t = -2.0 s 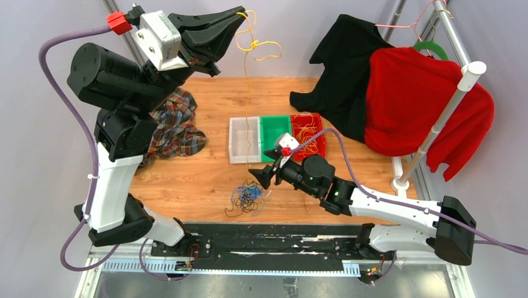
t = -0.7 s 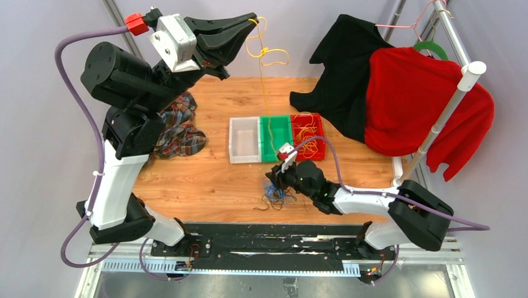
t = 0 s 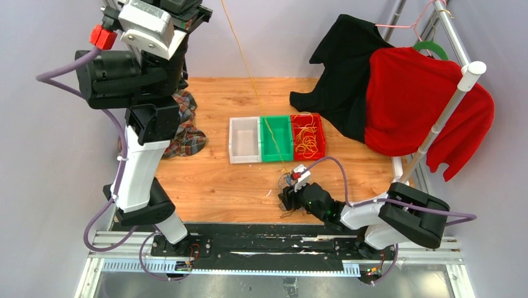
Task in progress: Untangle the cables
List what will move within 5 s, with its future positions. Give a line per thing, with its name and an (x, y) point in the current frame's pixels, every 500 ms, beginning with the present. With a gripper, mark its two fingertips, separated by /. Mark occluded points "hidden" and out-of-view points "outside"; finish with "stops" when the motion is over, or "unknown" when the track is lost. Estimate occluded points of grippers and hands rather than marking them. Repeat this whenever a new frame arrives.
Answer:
yellow cable: (256, 92) (257, 123) (268, 172) (261, 182) (255, 191) (249, 195) (238, 205) (246, 200) (237, 204) stops
tangled brown and blue cable bundle: (287, 198) (291, 196) (289, 195) (284, 193) (279, 191) (264, 190) (252, 193) (264, 189) (266, 181) (253, 189) (250, 193)
blue cable: (287, 199) (290, 198) (288, 194) (283, 191) (277, 189) (262, 189) (252, 192) (263, 190) (267, 185) (250, 191) (247, 194)
blue cable: (287, 199) (290, 198) (288, 194) (283, 191) (277, 189) (262, 189) (252, 192) (263, 190) (267, 185) (250, 191) (247, 194)
robot's left gripper: outside (238, 67)/(238, 67) (243, 144)/(246, 163) (266, 167)/(269, 186) (266, 180)/(266, 180) (260, 177)/(260, 177) (259, 176)/(259, 176) (253, 168)/(253, 168) (227, 154)/(227, 154) (234, 152)/(234, 152) (237, 152)/(237, 152)
robot's right gripper: (278, 194)/(288, 188) (286, 186)/(294, 180) (289, 187)/(290, 187) (278, 182)/(279, 182) (278, 184)/(280, 183) (271, 186)/(281, 179) (258, 185)/(268, 177) (270, 179)/(271, 179) (317, 178)/(318, 178) (277, 176)/(291, 166) (240, 175)/(251, 163)

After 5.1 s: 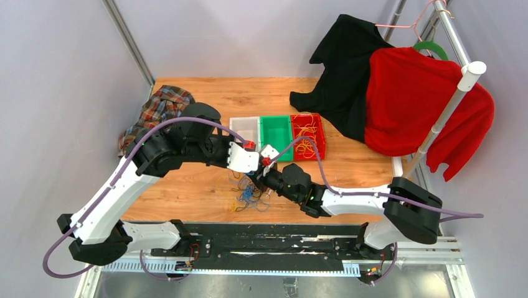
yellow cable: (236, 205) (231, 191) (241, 133) (257, 110) (299, 98) (341, 71) (345, 51) (330, 88) (321, 97) (317, 96) (319, 104)
tangled brown and blue cable bundle: (251, 193) (269, 198) (285, 199) (288, 198) (288, 198) stops
blue cable: (248, 194) (269, 200) (287, 203) (289, 203) (289, 203) (289, 203) (289, 203) (290, 203) (295, 203) stops
blue cable: (248, 194) (269, 200) (287, 203) (289, 203) (289, 203) (289, 203) (289, 203) (290, 203) (295, 203) stops
robot's left gripper: (237, 150)/(237, 150) (229, 127)/(229, 127) (241, 60)/(241, 60) (293, 3)/(293, 3) outside outside outside outside (346, 10)/(346, 10) (340, 10)/(340, 10) (328, 51)/(328, 51)
robot's right gripper: (244, 171)/(245, 169) (290, 182)/(291, 181) (313, 183)/(314, 183) (314, 183)/(315, 183) (316, 185)/(316, 184) (316, 185)/(317, 185) (316, 185)/(317, 185) (319, 186)/(319, 186) stops

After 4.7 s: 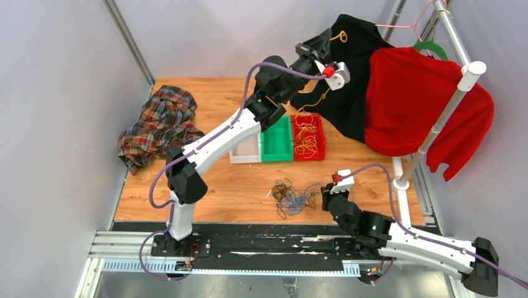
yellow cable: (316, 100) (322, 109) (311, 121) (307, 132) (307, 136) stops
tangled brown and blue cable bundle: (292, 198) (292, 198) (292, 198) (292, 198) (292, 198) (291, 198) (288, 197) (284, 198) (283, 196) (285, 182) (281, 174)
blue cable: (295, 203) (295, 203) (295, 203) (295, 203) (295, 203) (293, 202) (291, 200) (287, 199) (285, 198) (286, 183) (283, 174)
blue cable: (295, 203) (295, 203) (295, 203) (295, 203) (295, 203) (293, 202) (291, 200) (287, 199) (285, 198) (286, 183) (283, 174)
robot's left gripper: (330, 31)/(330, 31) (325, 64)/(325, 64) (306, 93)/(306, 93) (308, 109)/(308, 109) (306, 131)/(306, 132) (301, 112)/(306, 134) (291, 151)/(291, 171) (297, 172)/(295, 183) (294, 172)/(294, 172) (291, 162)/(291, 162) (287, 147)/(287, 147)
robot's right gripper: (322, 187)/(322, 187) (322, 188)/(323, 187) (323, 188)/(324, 188) (324, 188)/(324, 188) (324, 187)/(324, 187) (324, 186)/(324, 186) (310, 179)/(311, 179) (294, 176)/(294, 176) (292, 176)/(292, 176) (296, 173)/(300, 172) (294, 172)/(308, 165)

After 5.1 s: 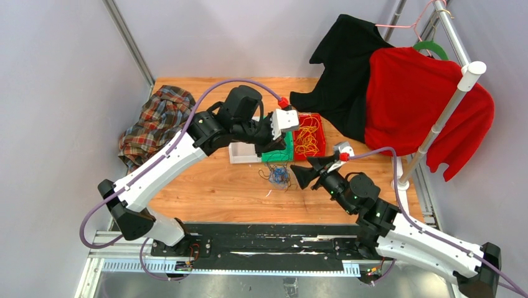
tangled brown and blue cable bundle: (277, 175) (278, 178) (278, 184) (271, 194) stops
blue cable: (280, 175) (280, 177) (280, 182) (283, 155) (283, 113) (270, 117) (275, 130) (276, 137) (276, 139) (276, 140) hidden
blue cable: (280, 175) (280, 178) (280, 185) (273, 194) stops
robot's left gripper: (286, 148)/(286, 148) (280, 151)/(280, 151) (280, 148)/(280, 148) (284, 111)/(284, 111) (282, 71)/(282, 71) (284, 97)/(284, 97) (288, 114)/(288, 114) (276, 126)/(276, 126) (277, 132)/(279, 135) (274, 110)/(283, 132) (271, 169)/(273, 187)
robot's right gripper: (291, 165)/(305, 158) (277, 153)/(289, 147) (271, 154)/(280, 149) (273, 170)/(281, 166) (280, 187)/(289, 183) (299, 176)/(309, 174) (306, 177)/(317, 175) stops

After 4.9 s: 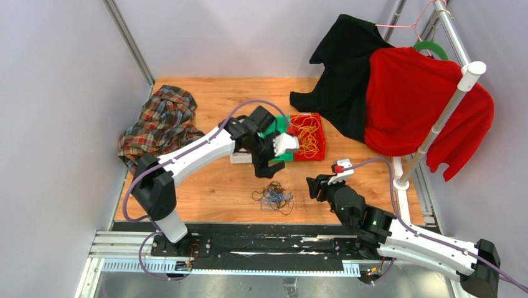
robot's left gripper: (270, 158)/(272, 177) (277, 178)/(277, 193) (287, 195)/(284, 205) (280, 194)/(280, 194) (278, 179)/(278, 179) (283, 153)/(283, 153) (262, 184)/(258, 201) (268, 197)/(262, 213) (270, 202)/(270, 203) (276, 181)/(276, 181) (276, 175)/(276, 175)
robot's right gripper: (308, 177)/(319, 175) (307, 183)/(317, 181) (311, 184)/(320, 182) (311, 184)/(321, 181) (296, 184)/(311, 177) (266, 177)/(279, 166) (288, 183)/(302, 174) (303, 185)/(318, 180) (308, 181)/(316, 179) (303, 181)/(312, 177) (283, 177)/(297, 166)

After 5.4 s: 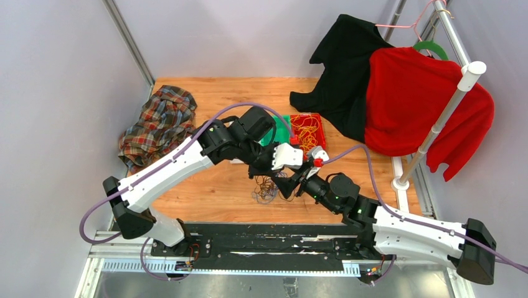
tangled brown and blue cable bundle: (268, 189) (277, 186) (288, 184) (298, 189) (296, 192) (292, 193) stops
blue cable: (271, 184) (276, 175) (280, 154) (263, 85) (264, 84) (274, 129) (276, 137) (276, 140) (276, 140) hidden hidden
robot's left gripper: (275, 176)/(275, 176) (279, 171)/(279, 171) (276, 138)/(276, 138) (252, 63)/(252, 63) (262, 63)/(262, 63) (274, 103)/(274, 103) (280, 119)/(280, 119) (274, 139)/(274, 139) (276, 129)/(280, 151) (284, 163)/(282, 180) (293, 174)/(286, 187)
robot's right gripper: (272, 176)/(286, 164) (270, 170)/(284, 162) (292, 187)/(299, 184) (305, 195)/(307, 195) (307, 198)/(308, 198) (301, 197)/(301, 197) (303, 197)/(303, 197) (303, 193)/(304, 193) (304, 193)/(304, 193) (303, 197)/(303, 197) (305, 200)/(306, 199)

